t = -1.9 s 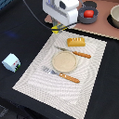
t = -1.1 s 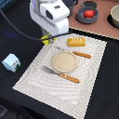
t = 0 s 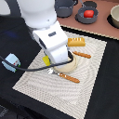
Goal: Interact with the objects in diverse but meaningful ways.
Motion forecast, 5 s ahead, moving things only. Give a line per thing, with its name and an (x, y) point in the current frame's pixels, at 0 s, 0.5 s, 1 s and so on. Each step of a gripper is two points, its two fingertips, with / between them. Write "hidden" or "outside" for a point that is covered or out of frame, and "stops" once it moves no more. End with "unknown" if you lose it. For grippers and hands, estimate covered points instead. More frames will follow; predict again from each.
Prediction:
yellow butter box: (52, 58) (54, 65) hidden hidden hidden hidden hidden hidden (52, 84) stops
gripper: (52, 60)/(48, 55) (54, 66)/(50, 61) (51, 77)/(48, 71) (50, 84)/(48, 78) (49, 89)/(45, 79) (48, 90)/(43, 73) (61, 71)/(53, 56) (73, 60)/(62, 47) (77, 52)/(71, 39) (80, 45)/(77, 32) (82, 41)/(79, 29)

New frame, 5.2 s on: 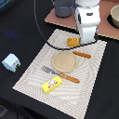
toy bread loaf: (76, 42) (76, 42) (76, 42) (76, 42) (76, 42) (78, 40) (78, 36) (74, 38) (70, 46) (66, 55) (65, 60)
gripper: (82, 41)/(79, 29) (81, 43)/(78, 31) (79, 46)/(76, 35) (78, 47)/(75, 36) (78, 45)/(76, 37) (80, 42)/(79, 35) (82, 35)/(80, 27) (77, 40)/(76, 32) (71, 49)/(71, 41) (68, 58)/(68, 49) (66, 63)/(66, 54)

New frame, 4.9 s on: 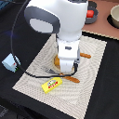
gripper: (66, 63)/(66, 54) (68, 61)/(68, 47) (68, 40)/(68, 28) (58, 36)/(60, 23) (52, 41)/(55, 29) (43, 48)/(48, 35) (36, 53)/(43, 40) (28, 56)/(38, 43) (20, 60)/(31, 46) (12, 63)/(25, 49) (13, 62)/(25, 49)

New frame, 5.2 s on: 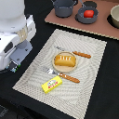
light blue milk carton: (12, 63) (12, 63) (12, 63) (12, 63) (12, 63) (12, 63) (26, 54) (41, 43) (55, 34) (66, 30) (72, 30)
gripper: (13, 62)/(25, 49) (12, 64)/(23, 51) (7, 66)/(19, 53) (7, 67)/(19, 54) (10, 65)/(18, 56) (10, 64)/(17, 57) (22, 56)/(28, 48) (43, 39)/(47, 31) (58, 31)/(60, 24) (69, 27)/(70, 20) (76, 27)/(76, 20)

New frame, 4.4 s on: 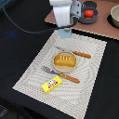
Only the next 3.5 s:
light blue milk carton: (65, 30) (71, 30) (74, 31) (73, 34) (72, 36) (72, 37) stops
gripper: (68, 27)/(69, 20) (75, 27)/(75, 20) (78, 29)/(78, 22) (75, 33)/(77, 26) (73, 35)/(75, 29) (72, 39)/(75, 28) (76, 27)/(78, 16) (77, 18)/(79, 8)

